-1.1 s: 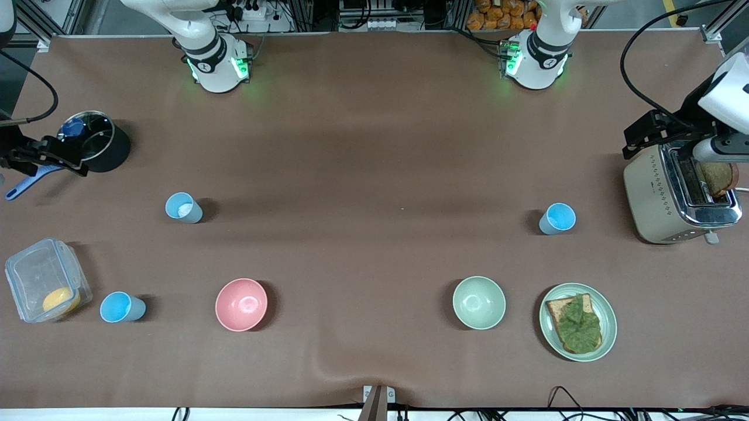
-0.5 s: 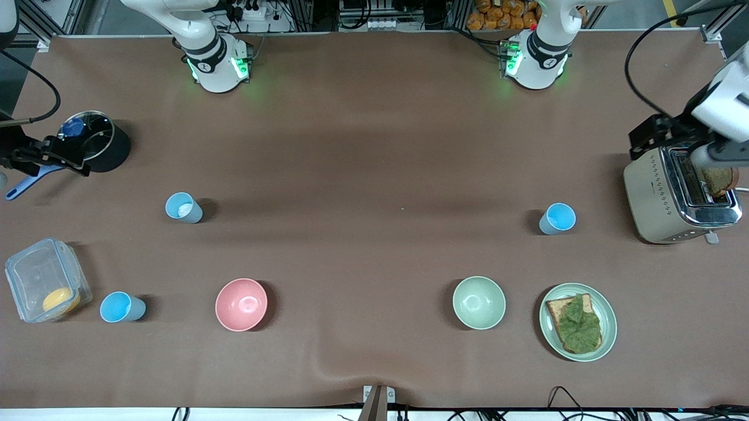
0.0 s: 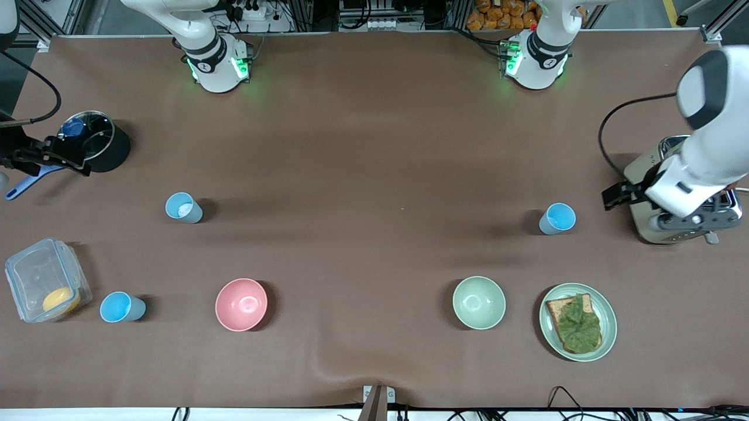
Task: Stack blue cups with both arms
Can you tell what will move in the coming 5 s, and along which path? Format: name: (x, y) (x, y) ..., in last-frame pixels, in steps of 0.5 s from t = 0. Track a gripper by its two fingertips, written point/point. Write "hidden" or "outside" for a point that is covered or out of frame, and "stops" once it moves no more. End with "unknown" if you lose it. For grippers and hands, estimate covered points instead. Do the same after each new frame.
pale blue cup: (184, 208) (184, 208) (184, 208) (184, 208) (184, 208) (185, 209) (187, 210) hidden hidden hidden (348, 202)
bright blue cup: (557, 219) (557, 219) (557, 219) (557, 219) (557, 219) (557, 219) (558, 219) (561, 223) (564, 227) (549, 225) (514, 221)
robot's left gripper: (607, 208)/(650, 206) (574, 219)/(611, 218) (554, 220)/(587, 221) (549, 219)/(581, 220) (556, 222)/(588, 221) (561, 220)/(589, 220) (564, 220)/(574, 220) (573, 227)/(574, 227) (584, 230)/(585, 230) (563, 227)/(564, 227) (529, 222)/(531, 222)
robot's right gripper: (42, 172)/(88, 172) (71, 181)/(114, 180) (132, 212)/(168, 210) (163, 211)/(195, 209) (176, 207)/(207, 204) (187, 207)/(206, 205) (193, 210)/(194, 209) (228, 204)/(229, 204) (317, 193)/(318, 193) (356, 202)/(357, 202) (346, 203)/(367, 210)

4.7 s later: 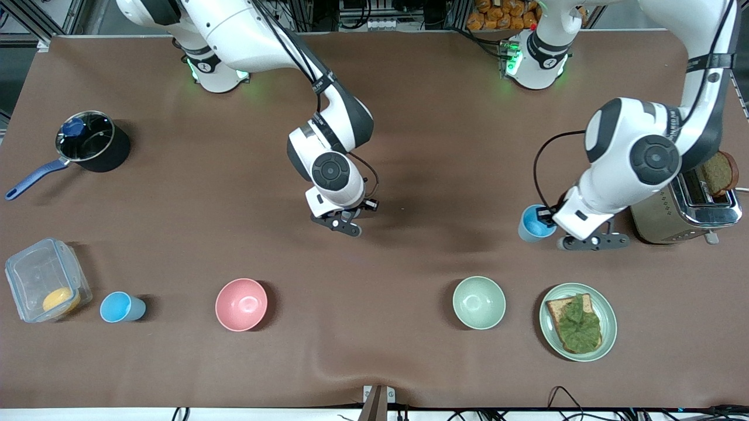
bright blue cup: (537, 223) (489, 217) (409, 201) (360, 192) (347, 193) stops
robot's left gripper: (549, 225)/(551, 225) (503, 218)/(504, 218) (421, 199)/(423, 199) (360, 181)/(361, 180) (355, 183)/(356, 183) (352, 190)/(358, 186) (367, 224)/(396, 205) (465, 220)/(505, 205) (562, 194)/(610, 190) (582, 182)/(632, 181) (604, 180)/(655, 177)
robot's right gripper: (353, 202)/(362, 205) (311, 206)/(343, 218) (204, 220)/(240, 227) (127, 208)/(168, 209) (70, 167)/(113, 171) (66, 162)/(110, 166) stops

